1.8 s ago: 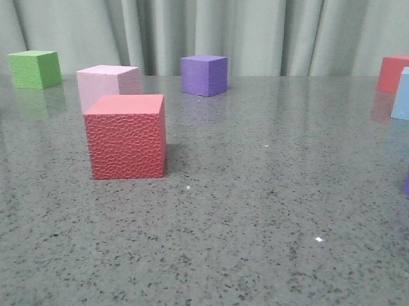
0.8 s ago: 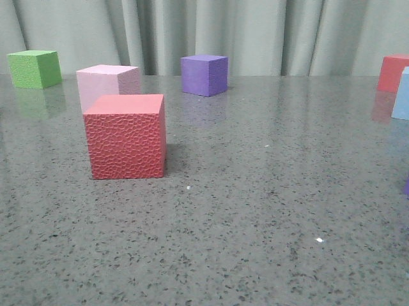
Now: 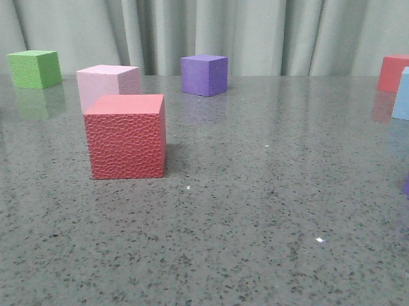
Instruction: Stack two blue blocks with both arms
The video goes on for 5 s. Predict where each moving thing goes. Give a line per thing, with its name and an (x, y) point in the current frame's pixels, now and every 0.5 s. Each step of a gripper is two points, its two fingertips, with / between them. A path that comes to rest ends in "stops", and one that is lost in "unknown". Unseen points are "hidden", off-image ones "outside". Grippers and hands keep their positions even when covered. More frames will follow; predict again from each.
light blue block: (405, 94) (405, 94) (405, 94) (405, 94) (405, 94) (405, 94) (405, 94) (405, 94) (405, 94) (406, 95) (405, 76)
robot's right gripper: outside outside outside outside outside outside outside outside outside (404, 81)/outside (407, 82)/outside

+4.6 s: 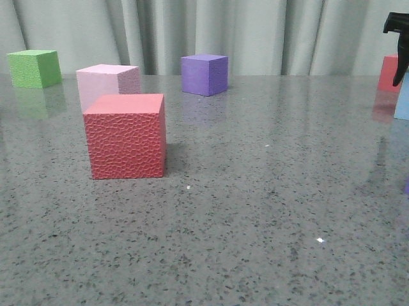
light blue block: (406, 95) (404, 71) (373, 47) (291, 49) (253, 84) (248, 94) stops
robot's right gripper: (404, 81)/outside (408, 81)/outside (355, 31)/(396, 38) (265, 37)/(300, 45) (227, 75)/(261, 81) (226, 80)/(261, 87) (223, 80)/(265, 88) (226, 53)/(269, 62) (251, 9)/(298, 12) (319, 4)/(373, 4) outside

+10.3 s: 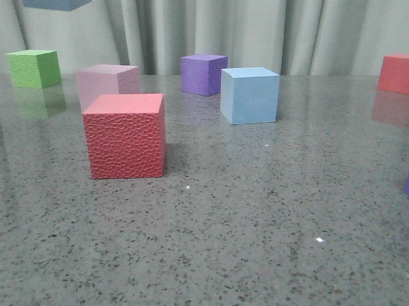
light blue block: (56, 1) (137, 3) (204, 7) (219, 14) (234, 21) (246, 26) (252, 25) (252, 25) (252, 30) (252, 35) (251, 37)
robot's left gripper: outside outside outside outside outside outside outside outside outside outside/(242, 4) outside/(241, 5)

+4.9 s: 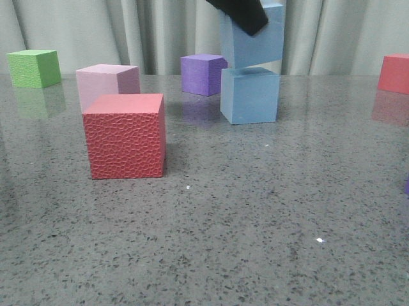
light blue block: (251, 35) (251, 45) (252, 46) stops
robot's left gripper: (231, 0)/(241, 5) (232, 12)/(241, 17) (232, 12)/(242, 17) (231, 11)/(244, 18) (231, 2)/(246, 12) outside outside outside outside outside outside

